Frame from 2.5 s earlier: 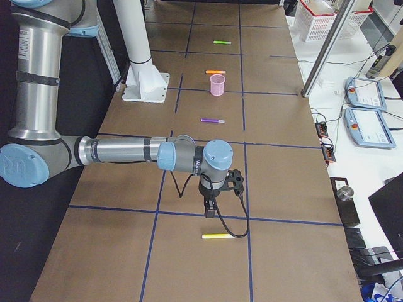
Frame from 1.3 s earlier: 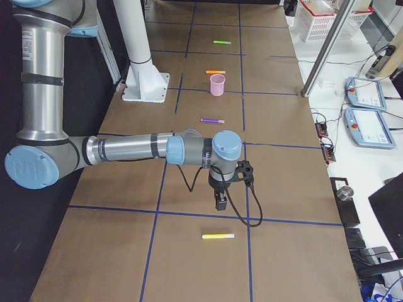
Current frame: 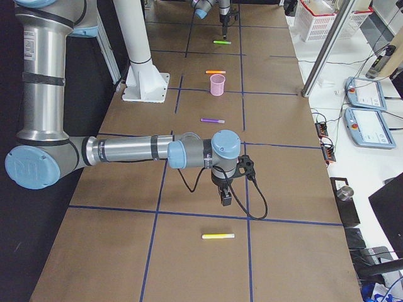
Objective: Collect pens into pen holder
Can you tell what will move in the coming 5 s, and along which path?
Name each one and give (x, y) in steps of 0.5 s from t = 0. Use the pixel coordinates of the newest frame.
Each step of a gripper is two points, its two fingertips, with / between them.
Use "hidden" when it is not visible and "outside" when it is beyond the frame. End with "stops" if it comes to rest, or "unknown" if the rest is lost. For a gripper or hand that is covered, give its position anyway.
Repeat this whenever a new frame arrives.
green highlighter pen: (222, 42) (222, 42) (224, 42) (231, 41) (237, 41) (242, 42) (237, 55) (233, 64) (228, 74) (224, 79) (221, 82)
robot's left gripper: (226, 35)/(225, 41) (225, 41)/(223, 46) (224, 44)/(224, 47) (226, 44)/(226, 45) (237, 42)/(237, 44) (245, 46)/(245, 47) (237, 61)/(236, 62) (233, 69)/(232, 71) (230, 76)/(229, 77) (229, 73)/(224, 78) (227, 70)/(221, 76)

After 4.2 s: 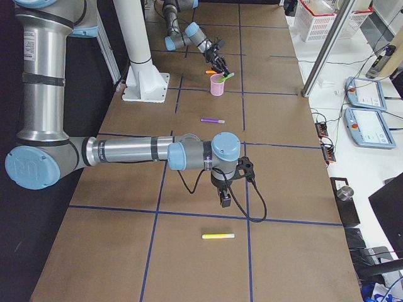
green highlighter pen: (226, 77) (223, 80) (220, 83) (218, 84) (218, 84) (218, 84) (218, 84) (218, 84) (218, 84) (218, 84) hidden
yellow highlighter pen: (218, 236) (218, 236) (218, 236) (218, 236) (218, 236) (218, 236) (218, 236) (218, 236) (233, 210) (246, 180) (250, 140)
robot's left gripper: (229, 76)/(227, 78) (228, 71)/(223, 77) (227, 66)/(222, 73) (227, 50)/(224, 58) (228, 45)/(223, 52) stops
robot's right gripper: (217, 182)/(223, 203) (217, 182)/(223, 203) (216, 183)/(222, 204) (214, 193)/(218, 214) (218, 213)/(221, 234) (221, 225)/(224, 241) (218, 228)/(222, 243) (220, 232)/(221, 237) (230, 218)/(231, 221) (249, 176)/(251, 180) (255, 124)/(256, 127)

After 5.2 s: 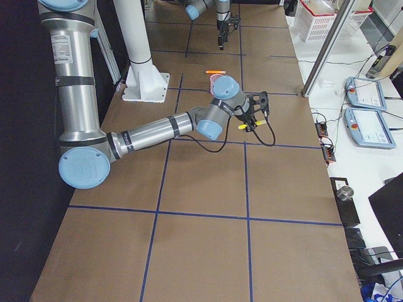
yellow highlighter pen: (252, 125) (246, 100) (237, 83) (227, 71) (223, 74) (219, 80) stops
robot's left gripper: (226, 44)/(222, 52) (226, 45)/(222, 52) (226, 45)/(222, 53) (226, 45)/(223, 53) (226, 45)/(223, 53) (226, 45)/(223, 53) (226, 46)/(223, 53) (225, 53)/(223, 61) (222, 64)/(222, 71) (222, 70)/(221, 75) (220, 72)/(220, 76)
robot's right gripper: (252, 110)/(252, 113) (241, 87)/(242, 90) (232, 71)/(232, 74) (227, 70)/(227, 73) (222, 73)/(222, 76) (221, 72)/(221, 78) (223, 67)/(222, 79) (230, 76)/(229, 87) (233, 84)/(234, 96) stops

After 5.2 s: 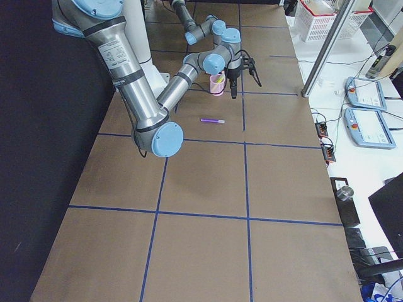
robot's left gripper: (220, 73)/(220, 75) (224, 71)/(224, 72) (235, 61)/(235, 62) (232, 66)/(232, 67) (229, 73)/(228, 74) (228, 75)/(227, 76) (226, 72)/(221, 78) (226, 69)/(220, 75) (231, 53)/(228, 58) (230, 43)/(228, 49) (230, 42)/(227, 48)
robot's right gripper: (233, 86)/(234, 98) (233, 87)/(234, 99) (233, 88)/(234, 100) (232, 89)/(233, 101) (232, 91)/(233, 103) (232, 91)/(233, 103) (232, 91)/(232, 103) (231, 96)/(232, 108) (226, 98)/(226, 111) (219, 107)/(219, 118) (218, 118)/(217, 124)

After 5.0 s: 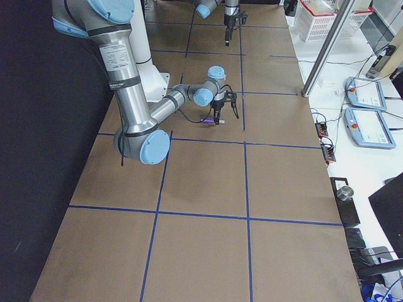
purple highlighter pen: (212, 120) (212, 120) (213, 121) (214, 116) (219, 100) (224, 85) (227, 73) (224, 72) (222, 75) (220, 80) (218, 83)
robot's right gripper: (218, 118)/(217, 124) (217, 119)/(216, 125) (215, 119)/(214, 124) (214, 120)/(214, 123) (217, 112)/(217, 114) (230, 85)/(231, 88) (226, 71)/(226, 73) (224, 71)/(224, 73) (223, 73)/(223, 75) (222, 69)/(221, 76) (225, 65)/(223, 77)

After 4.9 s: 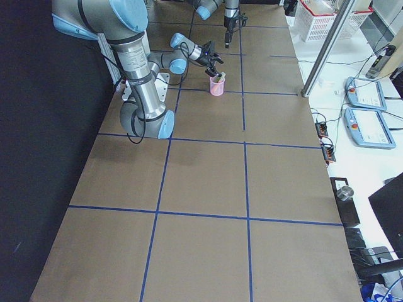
robot's left gripper: (229, 44)/(227, 50) (230, 44)/(227, 50) (230, 43)/(228, 48) (236, 29)/(234, 35) (240, 10)/(237, 17) outside/(233, 2) outside outside stops
robot's right gripper: (223, 65)/(222, 76) (227, 69)/(225, 81) (230, 79)/(229, 90) (235, 90)/(236, 102) (238, 119)/(243, 134) (222, 163)/(229, 182) (207, 187)/(210, 210) (206, 189)/(209, 212) stops

